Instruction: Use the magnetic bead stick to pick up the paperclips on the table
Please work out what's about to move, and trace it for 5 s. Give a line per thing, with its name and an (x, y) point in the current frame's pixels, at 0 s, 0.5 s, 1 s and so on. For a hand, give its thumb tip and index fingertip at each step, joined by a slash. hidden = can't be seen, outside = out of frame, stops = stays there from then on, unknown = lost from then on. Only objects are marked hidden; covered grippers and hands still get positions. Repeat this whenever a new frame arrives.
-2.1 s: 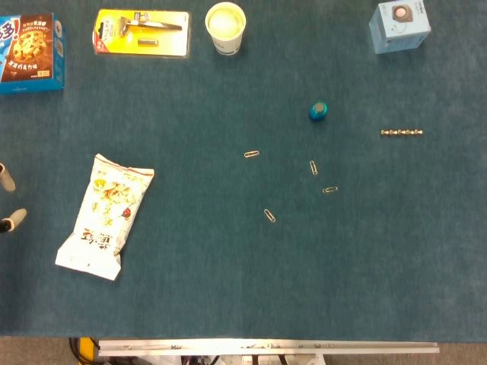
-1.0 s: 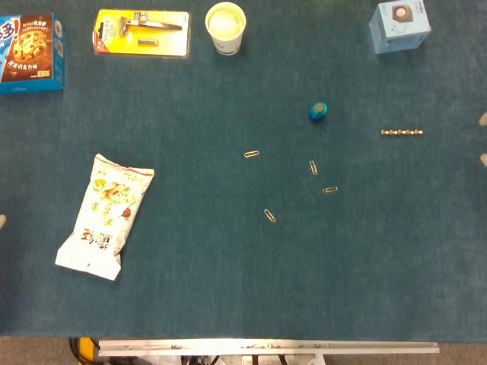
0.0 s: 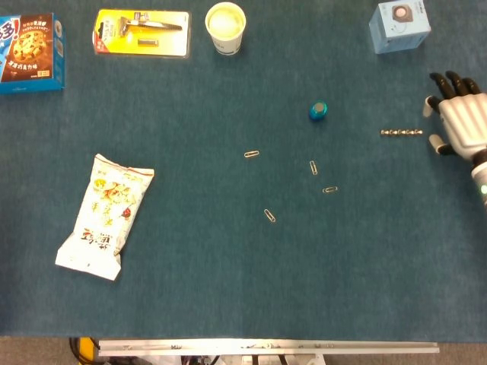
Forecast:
magnetic bead stick: (402, 132) (402, 132) (402, 132) (402, 132) (402, 132) (403, 132) (401, 133) (389, 144) (364, 168) (350, 183) (344, 177)
metal paperclip: (330, 189) (330, 189) (330, 189) (330, 189) (330, 189) (330, 189) (330, 189) (330, 189) (330, 189) (329, 188) (325, 180)
right robot hand: (433, 138)/(426, 115) (425, 140)/(421, 124) (422, 138)/(418, 122) (418, 139)/(413, 125) (415, 138)/(411, 127) (415, 137)/(412, 128) (414, 137)/(411, 129) (398, 150)/(395, 141) (373, 174)/(369, 166) (359, 189)/(354, 181) (351, 182)/(346, 175)

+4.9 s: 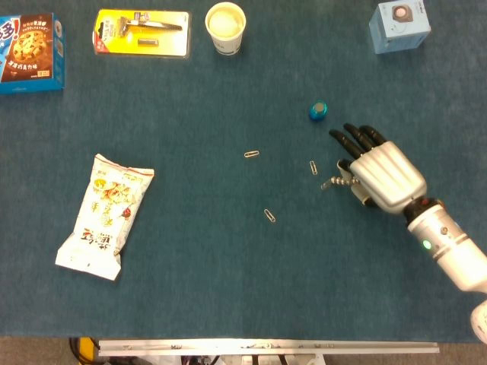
magnetic bead stick: (347, 181) (335, 166) (330, 166) (341, 169) (311, 197) (295, 214) (289, 216) (283, 212) (284, 195) (295, 171) (323, 160)
metal paperclip: (326, 184) (318, 168) (311, 169) (321, 172) (292, 202) (277, 219) (272, 221) (266, 216) (267, 199) (277, 174) (303, 164)
metal paperclip: (314, 167) (314, 167) (316, 168) (328, 171) (299, 200) (285, 216) (279, 218) (274, 214) (275, 197) (285, 173) (310, 163)
metal paperclip: (269, 215) (269, 215) (269, 215) (269, 215) (269, 215) (269, 215) (269, 215) (268, 210) (269, 192) (280, 168) (305, 158)
right robot hand: (354, 186)/(348, 179) (341, 171)/(336, 163) (336, 170)/(331, 163) (348, 175)/(342, 167) (320, 203)/(314, 196) (302, 218)/(296, 211) (296, 221)/(289, 214) (290, 217)/(284, 210) (291, 200)/(285, 193) (300, 177)/(295, 169) (327, 166)/(322, 159)

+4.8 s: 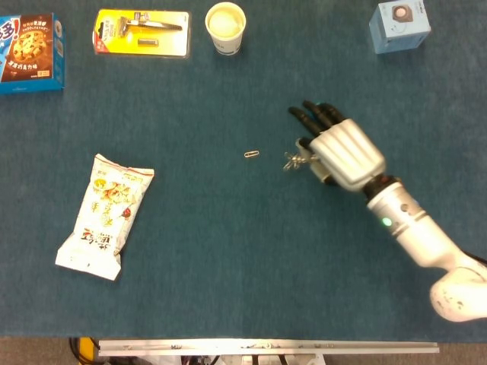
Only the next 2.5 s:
magnetic bead stick: (307, 160) (345, 162) (371, 166) (374, 172) stops
metal paperclip: (289, 164) (325, 164) (350, 164) (355, 163) stops
metal paperclip: (296, 163) (332, 162) (356, 160) (359, 158) stops
metal paperclip: (291, 158) (327, 158) (352, 159) (358, 160) stops
right robot hand: (313, 165)/(307, 157) (349, 168)/(345, 160) (381, 177)/(368, 146) (425, 191)/(404, 124) (470, 195)/(457, 125) outside

